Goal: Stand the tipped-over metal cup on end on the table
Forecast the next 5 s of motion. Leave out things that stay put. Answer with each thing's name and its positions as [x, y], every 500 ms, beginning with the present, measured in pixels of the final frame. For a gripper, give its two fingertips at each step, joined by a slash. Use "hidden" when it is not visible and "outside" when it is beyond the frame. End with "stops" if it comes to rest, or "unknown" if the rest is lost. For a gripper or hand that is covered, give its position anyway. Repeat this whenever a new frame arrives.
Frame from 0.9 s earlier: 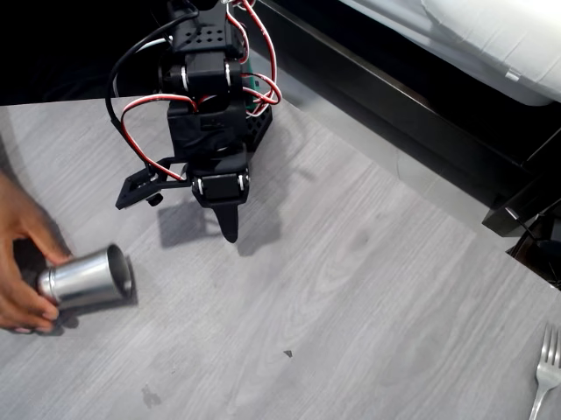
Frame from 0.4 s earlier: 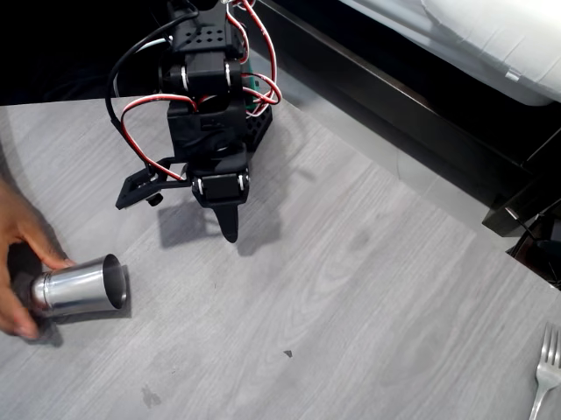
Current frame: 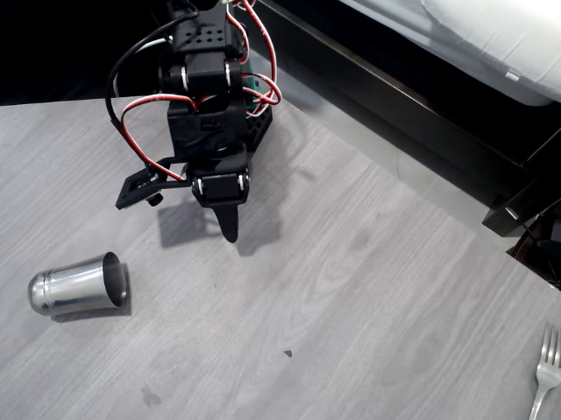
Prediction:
metal cup: [79, 285] [79, 274] [75, 261] [75, 251] [75, 241] [75, 244] [76, 251] [73, 259] [68, 272] [143, 285] [149, 337]
gripper: [232, 241]/[232, 242] [232, 241]/[232, 242] [217, 246]/[217, 247] [60, 223]/[59, 223] [34, 199]/[34, 238] [38, 227]/[41, 270] [56, 244]/[60, 286] [60, 266]/[60, 295] [26, 274]/[27, 305] [83, 310]/[122, 317] [97, 354]/[143, 359]

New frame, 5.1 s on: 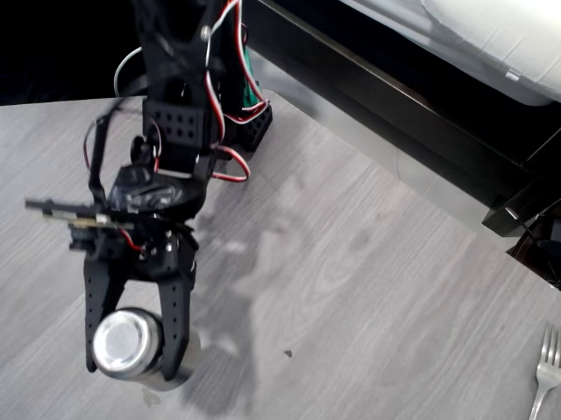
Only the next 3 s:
metal cup: [146, 349] [140, 367] [164, 372] [171, 377] stops
gripper: [97, 371]/[142, 377] [97, 397]/[139, 405] [136, 399]/[173, 406] [132, 399]/[183, 411] [82, 385]/[148, 389] [183, 297]/[174, 325] [204, 273]/[202, 277]

